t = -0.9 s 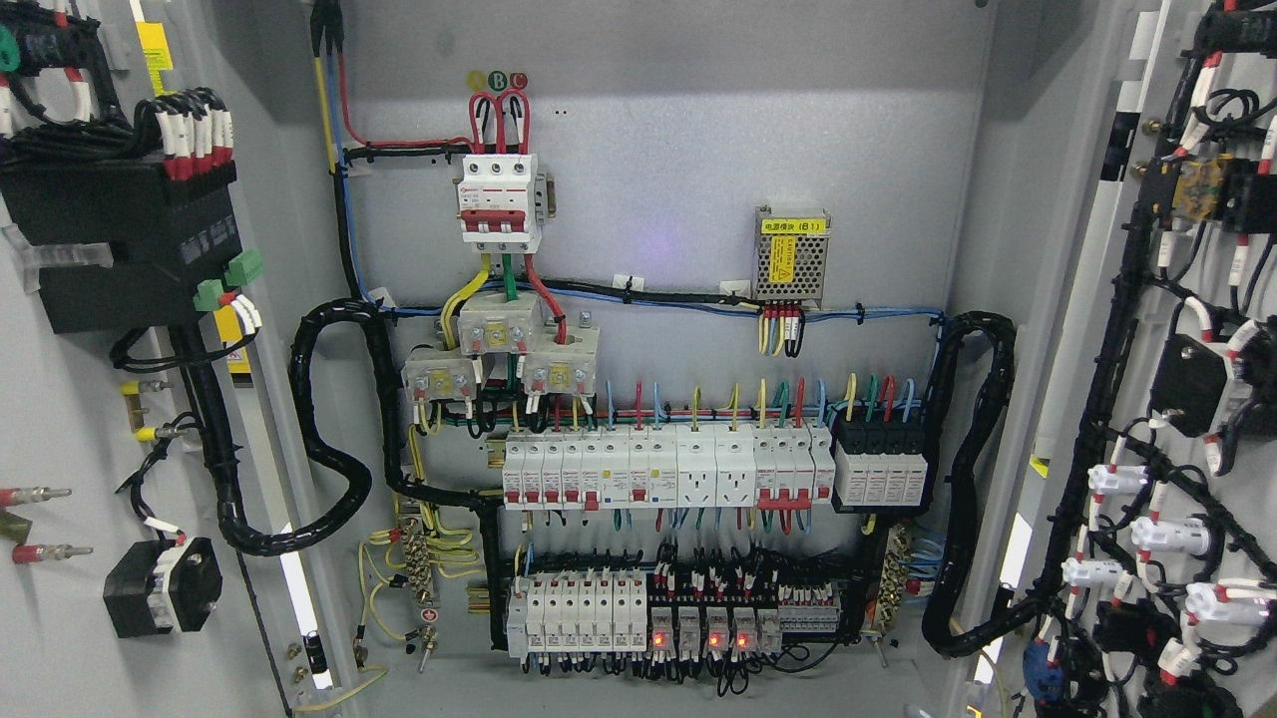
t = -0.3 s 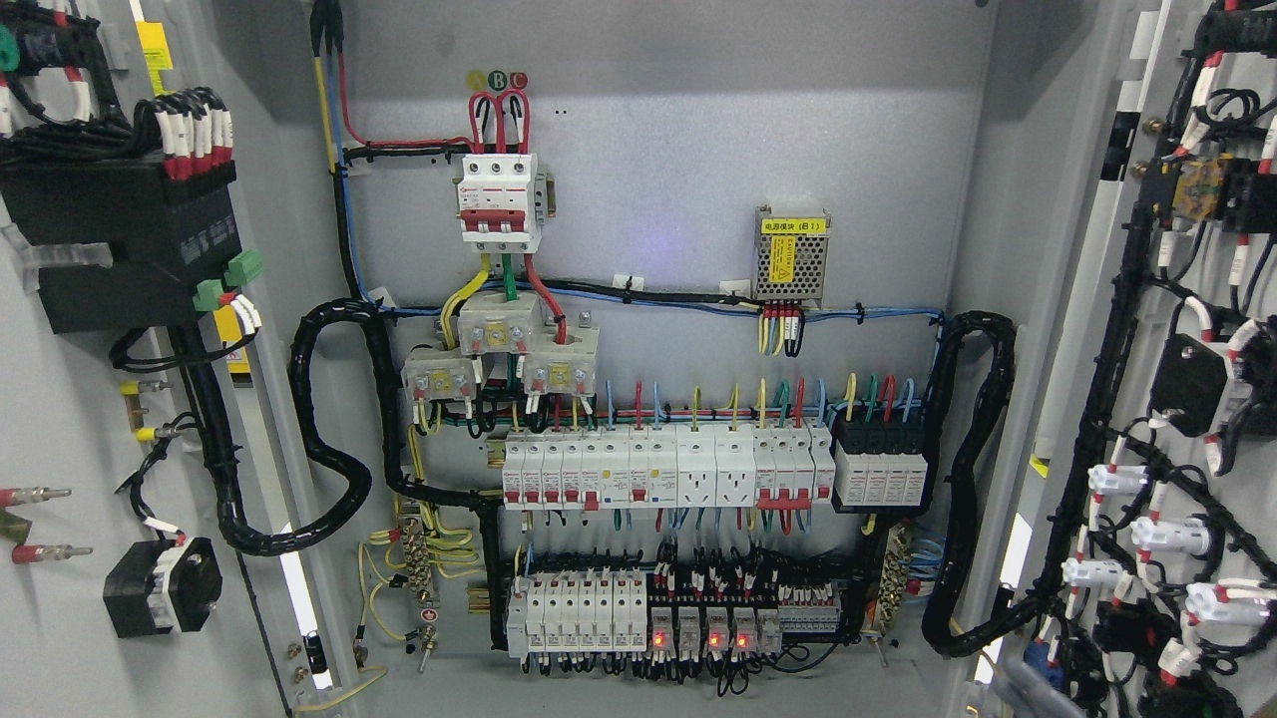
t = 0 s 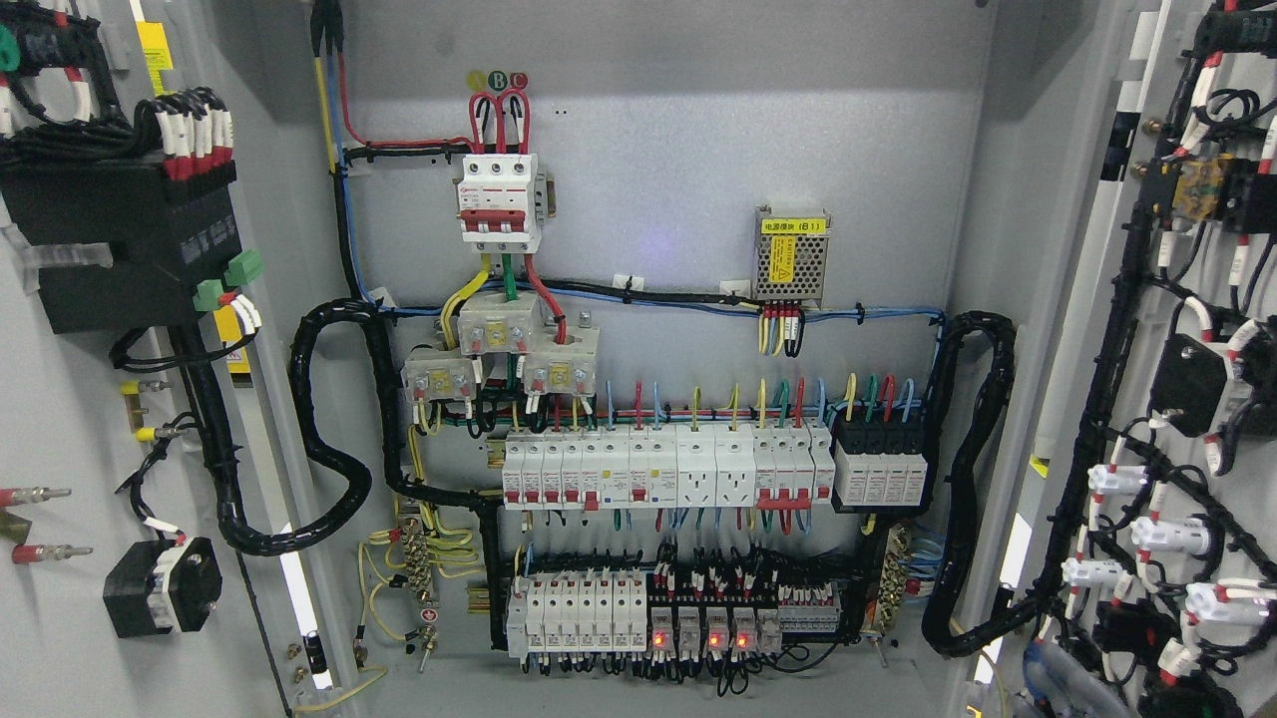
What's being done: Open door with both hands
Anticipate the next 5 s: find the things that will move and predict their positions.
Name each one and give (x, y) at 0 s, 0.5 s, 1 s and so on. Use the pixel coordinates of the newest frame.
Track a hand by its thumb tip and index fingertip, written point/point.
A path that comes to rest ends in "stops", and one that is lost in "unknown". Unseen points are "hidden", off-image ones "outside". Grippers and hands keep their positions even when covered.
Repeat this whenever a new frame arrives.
grey cabinet door with black meter and green terminals: (120, 383) (120, 383) (114, 387) (108, 394) (104, 401) (100, 407) (98, 415) (96, 419) stops
right robot hand: (1048, 712)/(1034, 648) (1050, 702)/(1069, 640) (1075, 698)/(1107, 642) (1114, 704)/(1150, 649) (1160, 706)/(1195, 653) (1212, 706)/(1241, 654) outside outside outside outside outside

